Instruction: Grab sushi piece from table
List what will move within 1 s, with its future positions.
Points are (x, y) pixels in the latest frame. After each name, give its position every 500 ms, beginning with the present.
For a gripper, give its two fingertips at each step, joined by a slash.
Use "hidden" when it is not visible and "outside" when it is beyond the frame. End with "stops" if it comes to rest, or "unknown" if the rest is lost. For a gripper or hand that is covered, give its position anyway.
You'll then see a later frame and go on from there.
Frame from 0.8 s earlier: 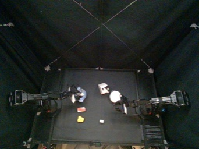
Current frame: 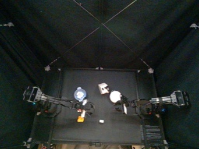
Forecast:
left gripper: (93, 109)/(92, 114) (101, 118)/(99, 123) (103, 119)/(100, 125)

